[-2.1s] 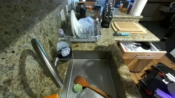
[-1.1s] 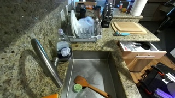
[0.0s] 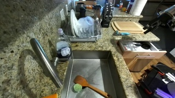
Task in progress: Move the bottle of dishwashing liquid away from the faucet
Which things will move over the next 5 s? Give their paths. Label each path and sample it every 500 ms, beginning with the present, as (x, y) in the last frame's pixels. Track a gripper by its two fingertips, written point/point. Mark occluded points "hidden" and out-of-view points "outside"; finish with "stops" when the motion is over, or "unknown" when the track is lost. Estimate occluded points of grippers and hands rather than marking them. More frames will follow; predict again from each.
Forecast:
gripper: (144, 34)/(144, 30) (142, 34)/(141, 30) (132, 26)/(134, 17) (123, 35)/(123, 25) (117, 31)/(120, 21) (116, 30)/(119, 20) (114, 33)/(116, 24) (114, 33)/(115, 25) (102, 53)/(101, 44) (102, 53)/(100, 44) (97, 59)/(94, 49)

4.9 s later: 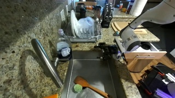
dishwashing liquid bottle: (64, 47) (64, 47) (64, 47) (64, 47) (64, 47) (64, 47) (64, 47) (64, 47) (64, 47) (63, 46) (63, 42)
gripper: (97, 58)/(94, 48) (96, 59)/(93, 49) (89, 52)/(88, 42) (88, 51)/(88, 41) (76, 45)/(77, 35) (77, 47)/(77, 38) (72, 53)/(71, 44) (68, 52)/(67, 43) (66, 53)/(65, 44) (63, 49)/(63, 42) (64, 44)/(64, 40)

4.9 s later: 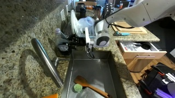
dishwashing liquid bottle: (62, 42) (65, 41) (70, 46) (81, 48) (84, 48) (89, 43) (104, 34) (111, 30) (110, 30) (109, 30) (110, 32)
gripper: (63, 45)/(64, 40) (65, 42)/(66, 38) (69, 49)/(70, 44) (81, 52)/(82, 47) (82, 53)/(83, 48) (89, 46)/(90, 41) (105, 35)/(107, 30) (112, 31)/(116, 26) (109, 28)/(112, 25) (109, 29)/(112, 27) (109, 31)/(112, 29)

